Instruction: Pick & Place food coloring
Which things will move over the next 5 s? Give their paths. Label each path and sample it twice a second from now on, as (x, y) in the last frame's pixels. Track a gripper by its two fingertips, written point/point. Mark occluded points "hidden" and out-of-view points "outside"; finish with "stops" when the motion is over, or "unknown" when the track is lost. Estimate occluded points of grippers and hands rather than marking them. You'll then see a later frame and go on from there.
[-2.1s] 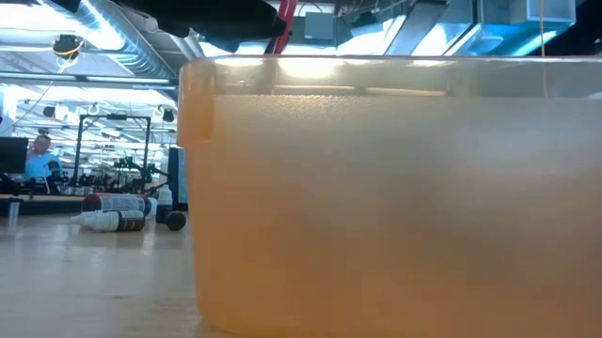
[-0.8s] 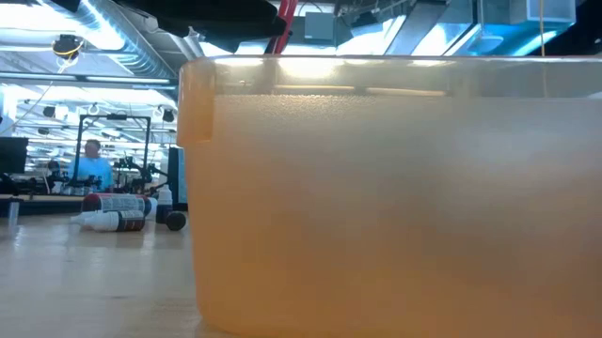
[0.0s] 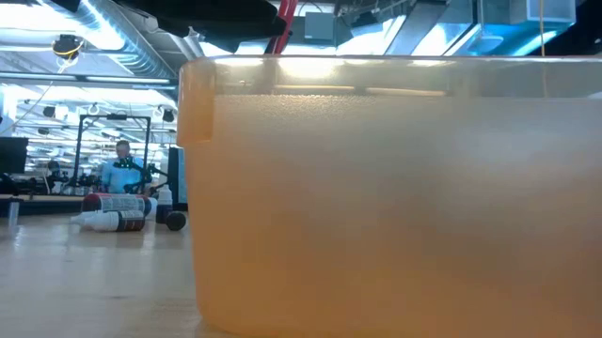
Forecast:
dark food coloring bottle: hidden hidden hidden hidden hidden hidden hidden (472, 47) (399, 26) (331, 6) (316, 4)
left gripper: (285, 26)/(277, 15) (285, 26)/(277, 15) (285, 26)/(277, 15) (285, 26)/(277, 15) (285, 26)/(277, 15) (285, 26)/(277, 15) (286, 23)/(277, 7) (292, 17)/(281, 2) (296, 17)/(284, 6) (298, 18)/(286, 11) (301, 16)/(290, 9)
right gripper: outside outside outside outside outside outside outside (468, 53)/(470, 38) (394, 33)/(396, 18) (327, 13)/(328, 2) (314, 9)/(315, 0)

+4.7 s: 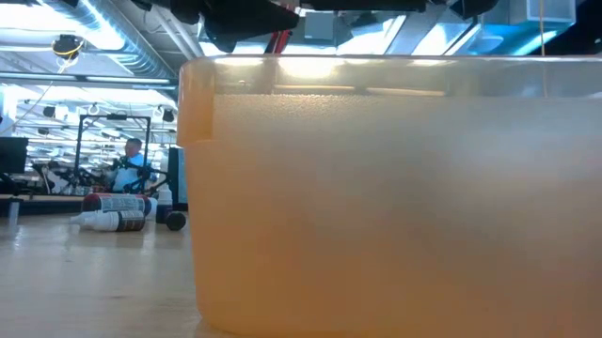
dark food coloring bottle: (318, 3) (315, 4) (312, 6) (318, 11) (332, 17) (345, 24) (326, 84) (306, 135) (309, 177) (309, 218) (309, 223)
left gripper: (299, 19)/(287, 11) (303, 15)/(292, 7) (307, 11)/(297, 3) (319, 16)/(313, 7) (335, 27)/(335, 14) (352, 37)/(358, 22) (317, 95)/(334, 85) (297, 145)/(316, 140) (299, 186)/(318, 182) (299, 225)/(320, 221) (299, 230)/(322, 225)
right gripper: (315, 8)/(316, 0) (313, 10)/(314, 0) (311, 12)/(313, 0) (342, 27)/(345, 12) (394, 51)/(400, 32) (446, 75)/(455, 52) outside outside outside outside outside

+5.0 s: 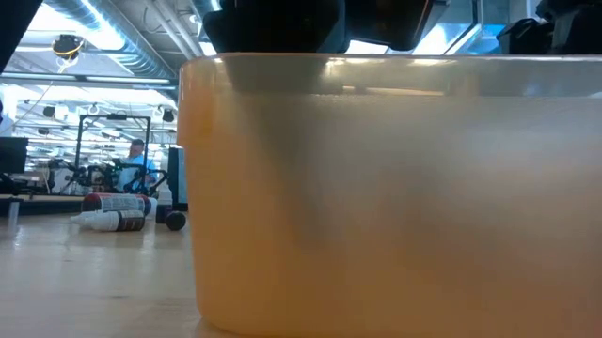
translucent orange plastic bin: (395, 195) (395, 195) (395, 195) (395, 195) (395, 195) (395, 195) (395, 195) (395, 195) (376, 197) stops
dark food coloring bottle: (309, 223) (301, 248) (301, 248) (301, 248) (301, 248) (301, 248) (301, 248) (301, 248) (278, 248) stops
dark food coloring bottle: hidden hidden hidden hidden hidden hidden hidden hidden (524, 34) (482, 66) hidden
left gripper: (299, 230)/(322, 225) (282, 192)/(325, 183) (257, 97)/(282, 78) (259, 46)/(256, 12) (249, 23)/(236, 7) (252, 32)/(242, 12) (253, 36)/(245, 14) (253, 36)/(245, 14) (248, 47)/(237, 28) (246, 77)/(235, 61) (245, 80)/(233, 63)
right gripper: outside outside outside outside outside outside outside outside (500, 19)/(544, 21) (463, 68)/(502, 69) (489, 197)/(527, 197)

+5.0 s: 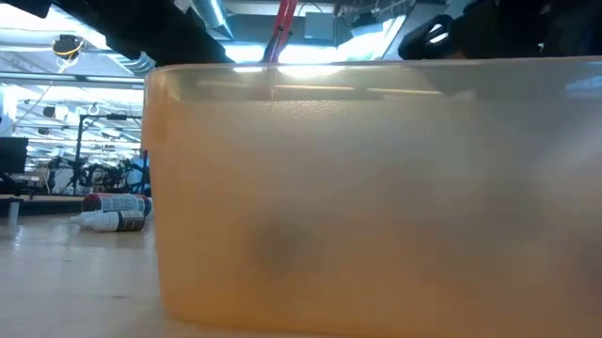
left gripper: (245, 80)/(233, 63) (245, 80)/(233, 63) (189, 84)/(161, 62) (119, 90)/(70, 61) (37, 111)/(8, 85) (25, 119)/(0, 97) (19, 120)/(0, 103) (8, 119)/(0, 108) outside outside outside
right gripper: (489, 197)/(527, 197) (501, 182)/(554, 178) outside outside outside outside outside outside outside outside outside

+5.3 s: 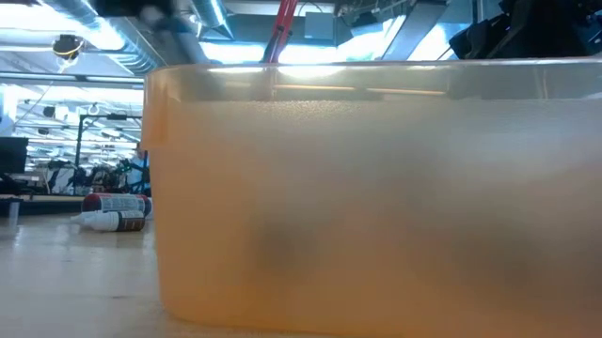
left gripper: (171, 54)/(186, 39) (228, 100)/(246, 90) (285, 146)/(306, 140) (303, 174)/(325, 169) (308, 182)/(329, 177) (312, 187)/(333, 181) (314, 189)/(335, 183) (322, 197)/(343, 191) (325, 201)/(347, 195) (306, 192)/(343, 186) (325, 127)/(348, 113)

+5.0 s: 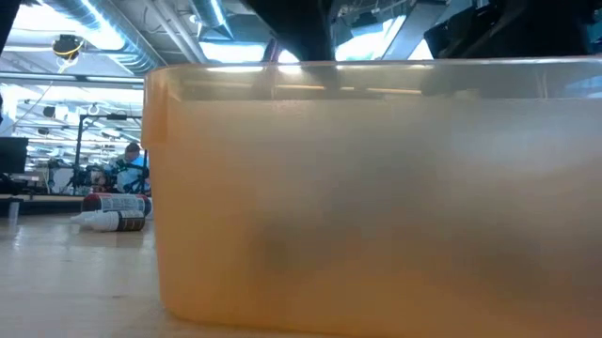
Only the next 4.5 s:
left gripper: (325, 127)/(348, 113) (298, 118)/(319, 104) (271, 110)/(291, 96) (247, 87)/(257, 70) (221, 46)/(208, 26) (191, 69)/(191, 49) (183, 80)/(189, 57) (183, 81)/(189, 58) (183, 83)/(188, 60) (181, 86)/(187, 63)
right gripper: outside outside outside (398, 16)/(419, 9) (404, 51)/(431, 49) (390, 79)/(422, 80) (392, 90)/(424, 91) (395, 105)/(428, 105) (395, 113)/(428, 113) (395, 113)/(428, 113)

